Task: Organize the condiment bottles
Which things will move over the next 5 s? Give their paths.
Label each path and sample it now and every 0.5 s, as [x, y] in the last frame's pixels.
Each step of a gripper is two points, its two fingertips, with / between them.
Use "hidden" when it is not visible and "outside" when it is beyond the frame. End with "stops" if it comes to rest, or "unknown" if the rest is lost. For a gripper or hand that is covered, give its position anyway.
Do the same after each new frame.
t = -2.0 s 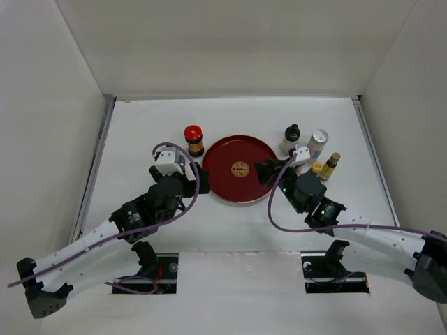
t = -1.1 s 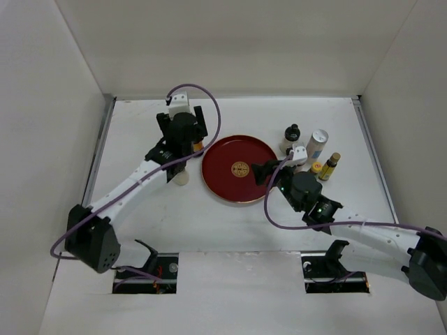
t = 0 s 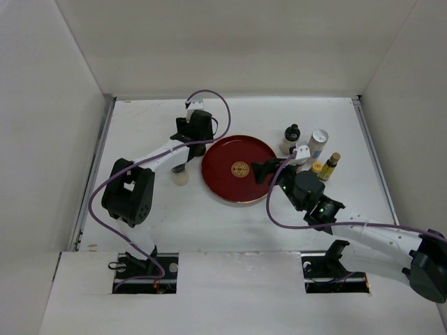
glass shaker with grey lid: [179, 170] [179, 170] [179, 170] hidden hidden hidden hidden hidden [216, 153] stops
robot's left gripper: [188, 136]/[204, 135] [201, 124]/[219, 122] [227, 138]/[243, 139] [208, 127]/[234, 126] [159, 161]/[185, 155] [168, 164]/[185, 161] [194, 149]/[211, 148] [207, 146]/[223, 146] [195, 143]/[220, 142] [159, 147]/[180, 139] [166, 151]/[175, 148]
robot's right gripper: [252, 162]/[270, 158] [263, 157]/[282, 156] [267, 155]/[286, 156] [266, 155]/[286, 156] [265, 156]/[285, 157] [263, 158]/[284, 158] [263, 158]/[284, 158] [262, 159]/[283, 159] stops

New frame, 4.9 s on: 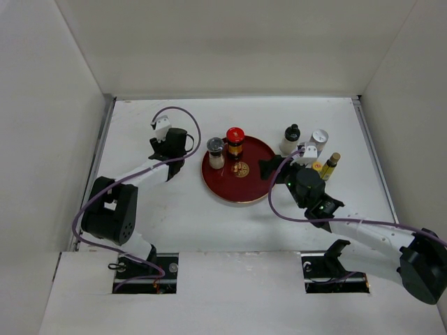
green-labelled bottle with yellow cap: [309, 179] [309, 179] [309, 179] [309, 179] [309, 179] [309, 179] [278, 165] [243, 158] [229, 158] stops
robot's left gripper: [165, 152]/[175, 148] [188, 151]/[199, 148] [210, 167]/[220, 167] [202, 167]/[228, 168] [189, 175]/[213, 175] [187, 179]/[211, 178] [184, 181]/[208, 179] stops
robot's right gripper: [259, 160]/[280, 160] [259, 160]/[280, 160] [260, 159]/[280, 159] [278, 147]/[300, 148] [298, 156]/[324, 163] [311, 167]/[320, 170] [288, 148]/[299, 149] [238, 141]/[249, 141] [223, 148]/[235, 146] [242, 136]/[267, 136] [289, 151]/[311, 158]

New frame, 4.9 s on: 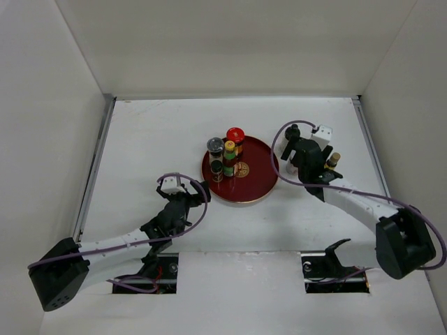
short white-lidded jar: [297, 161] hidden hidden [235, 183] stops
white bottle with black cap: [290, 139] [290, 139] [290, 139] [290, 139] hidden [290, 139] [290, 139] [262, 147] [254, 150] stops
robot's right gripper: [289, 148]/[311, 156] [291, 154]/[307, 159] [246, 163]/[263, 163] [221, 176]/[243, 172] [272, 129]/[294, 136] [282, 126]/[303, 133] [286, 129]/[300, 134] [253, 136]/[268, 137] [258, 133]/[279, 136] [316, 125]/[339, 136] [312, 131]/[327, 136]

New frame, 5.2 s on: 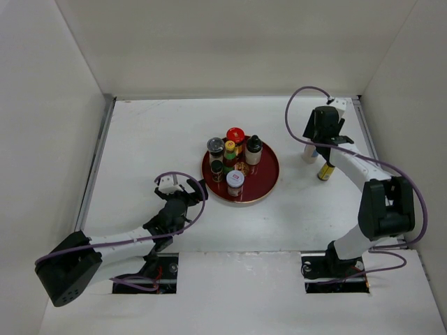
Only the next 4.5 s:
tall white shaker with silver lid: [315, 146] [289, 141] [254, 162] [252, 163] [250, 164] stops
slim yellow-labelled bottle: [329, 167] [329, 167] [329, 167] [329, 167] [329, 167] hidden [274, 159] [271, 161] stops
robot's left gripper: [181, 184]/[203, 179] [181, 184]/[203, 179] [181, 184]/[203, 179] [181, 184]/[204, 179] [182, 184]/[204, 178] [176, 181]/[196, 173] [170, 182]/[190, 172] [168, 188]/[188, 178] [170, 184]/[190, 174] [162, 178]/[183, 165]
robot's right gripper: [312, 130]/[327, 135] [280, 130]/[297, 133] [244, 152]/[259, 151] [259, 139]/[283, 141] [333, 143]/[355, 157] [330, 155]/[337, 159] [283, 143]/[291, 144] [262, 150]/[277, 151] [277, 141]/[299, 147] [308, 154]/[312, 157]

